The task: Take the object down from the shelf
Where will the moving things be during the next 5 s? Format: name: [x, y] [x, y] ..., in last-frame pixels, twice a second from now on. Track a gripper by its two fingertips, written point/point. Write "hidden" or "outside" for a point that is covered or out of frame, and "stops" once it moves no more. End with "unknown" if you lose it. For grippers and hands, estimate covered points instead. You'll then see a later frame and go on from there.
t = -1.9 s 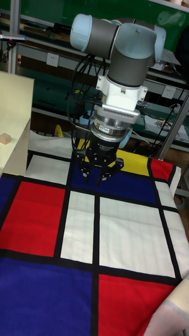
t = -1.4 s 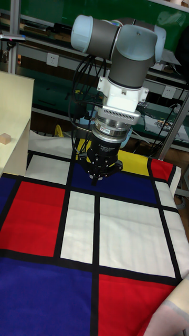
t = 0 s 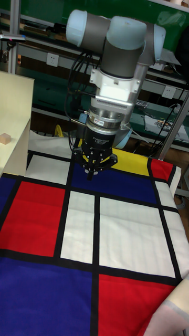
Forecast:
black two-finger gripper: [88, 180]/[90, 180] [88, 177]/[90, 177] [85, 175]/[88, 175] [84, 174]/[87, 174] [84, 175]/[86, 175] [84, 176]/[87, 176] [85, 176]/[88, 177] [83, 175]/[86, 176] [80, 166]/[82, 166] [77, 156]/[79, 156] [74, 146]/[77, 147]

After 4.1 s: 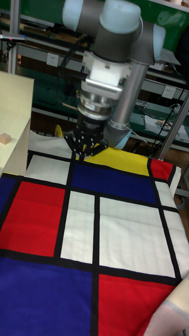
black two-finger gripper: [79, 164]/[82, 164] [76, 154]/[79, 154] [74, 144]/[76, 145] [69, 141]/[72, 142] [63, 140]/[65, 140] [55, 137]/[57, 137] [39, 129]/[42, 129] [27, 122]/[30, 123] [14, 122]/[20, 123] [5, 124]/[16, 125] [1, 127]/[15, 129]

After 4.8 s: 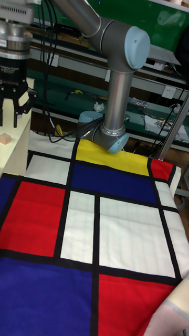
small wooden cube: [5, 139] [5, 139] [5, 139] [5, 139] [4, 139] [4, 139] [3, 137] [10, 134] [18, 132] [34, 133] [44, 134]
black two-finger gripper: [1, 125]/[15, 127] [1, 129]/[14, 131] [0, 133]/[13, 135] [0, 136]/[12, 138] [0, 137]/[11, 139] [0, 139]/[10, 141] [0, 137]/[10, 139] [5, 133]/[17, 136] [11, 131]/[25, 134] [28, 132]/[41, 136] [37, 134]/[50, 137]

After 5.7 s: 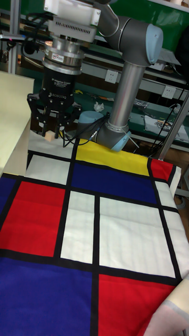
small wooden cube: [50, 136] [66, 146] [83, 157] [86, 173] [88, 188] [87, 188] [85, 189] [83, 193] [82, 202] [81, 217] [81, 232]
black two-finger gripper: [43, 136]/[56, 138] [60, 146]/[73, 148] [77, 156]/[89, 159] [79, 172]/[92, 174] [82, 188]/[94, 190] [81, 188]/[93, 190] [79, 189]/[92, 191] [77, 193]/[89, 195] [76, 202]/[88, 204] [75, 217]/[87, 219] [75, 233]/[86, 234]

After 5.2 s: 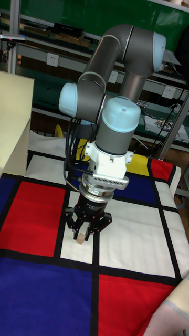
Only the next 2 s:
small wooden cube: [80, 239] [78, 242] [76, 245] [74, 247] [74, 247]
black two-finger gripper: [75, 239]/[86, 240] [71, 237]/[84, 239] [67, 234]/[82, 237] [64, 232]/[80, 236] [67, 230]/[77, 233]

